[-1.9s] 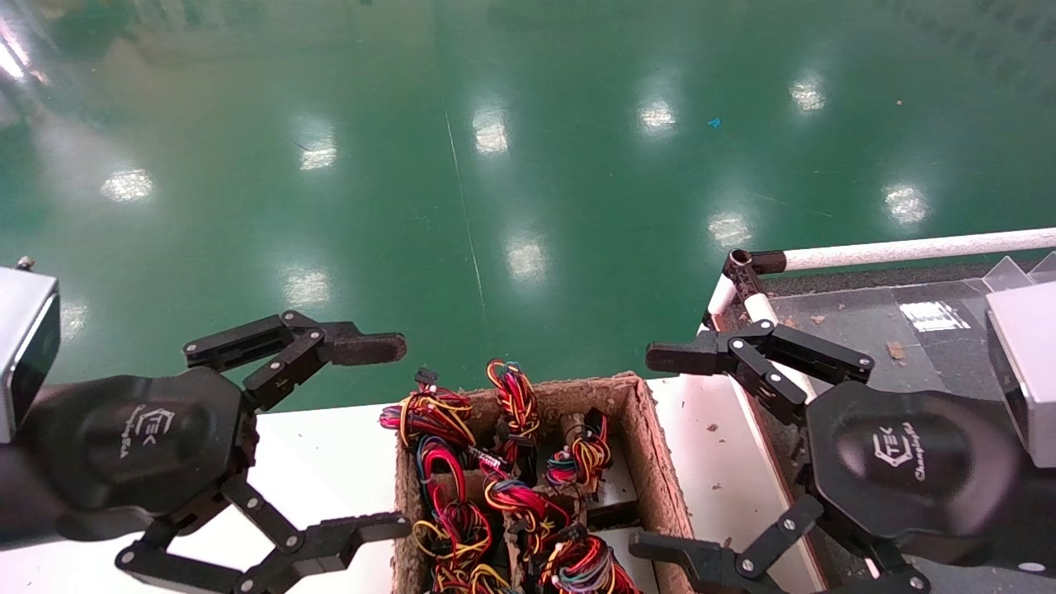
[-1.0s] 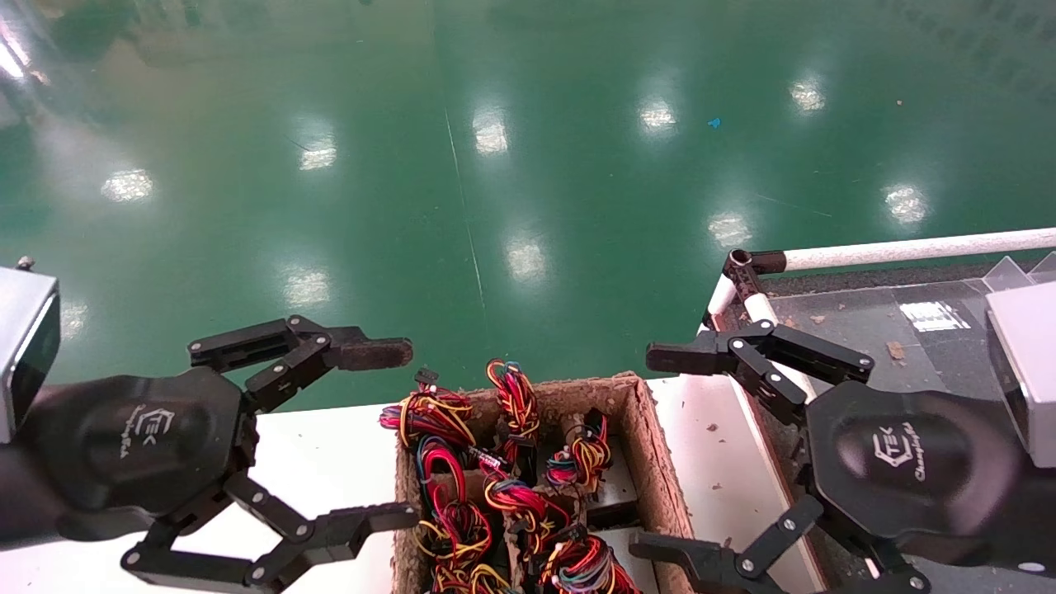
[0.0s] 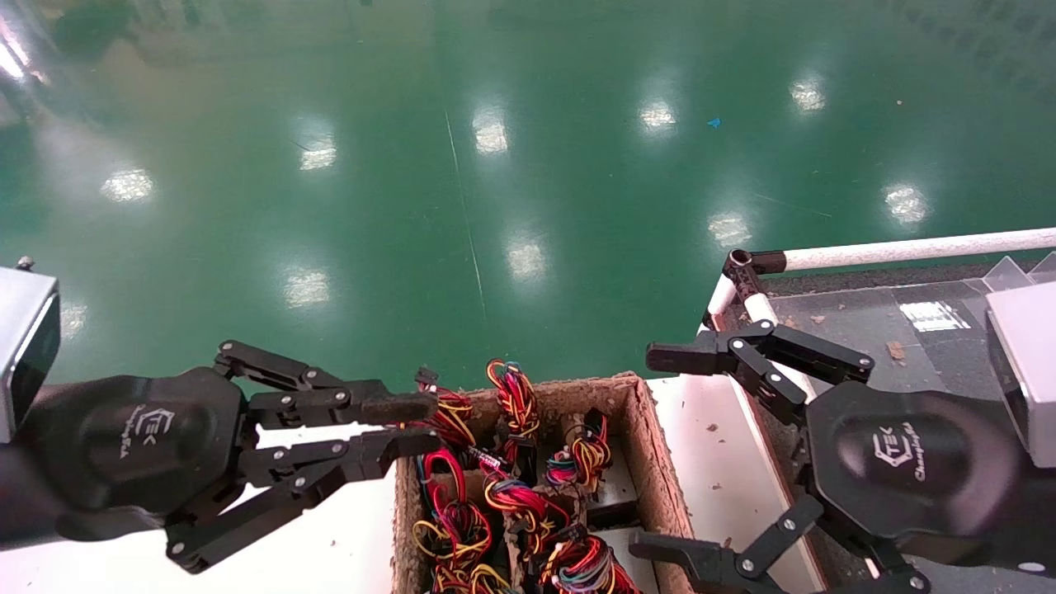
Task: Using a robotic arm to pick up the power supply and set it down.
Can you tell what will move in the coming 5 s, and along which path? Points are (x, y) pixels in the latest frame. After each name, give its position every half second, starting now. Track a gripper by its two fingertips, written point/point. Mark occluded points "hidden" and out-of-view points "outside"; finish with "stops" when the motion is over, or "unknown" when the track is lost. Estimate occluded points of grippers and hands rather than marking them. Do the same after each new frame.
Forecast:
robot's left gripper: (417, 391)/(416, 344) (419, 372)/(419, 362) (419, 378)/(418, 356) (411, 410)/(411, 329) (393, 446)/(395, 303) (382, 461)/(387, 294) stops
robot's right gripper: (642, 548)/(646, 402) (642, 548)/(646, 402) outside/(631, 459) outside outside outside outside outside outside (651, 394)/(652, 380) (811, 184)/(814, 175)

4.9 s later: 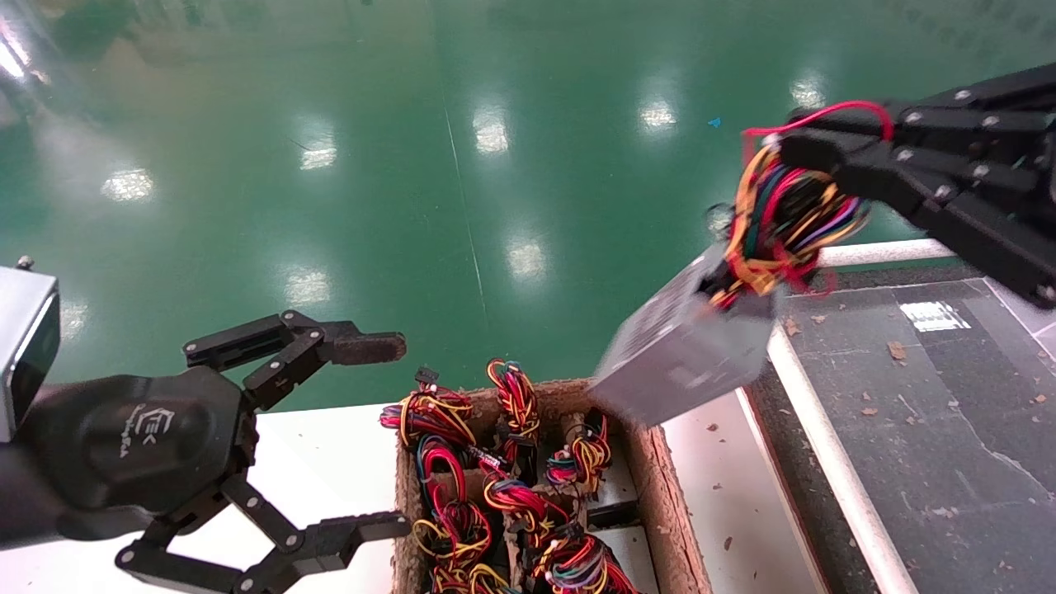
gray power supply with cables: (723, 292) (846, 311) (945, 333) (939, 354) (909, 339) (879, 325) (849, 303) (820, 252) (811, 256) (802, 259) (799, 260)
robot's right gripper: (776, 203)/(778, 194) (949, 178)/(954, 170) (1032, 234)/(1037, 227) (1004, 286)/(1008, 279) (929, 271)/(932, 266) (889, 244)/(892, 238) (872, 208)/(875, 203) (853, 179)/(856, 174) (847, 176)/(850, 169) (822, 177)/(832, 156) (762, 230)/(785, 179)

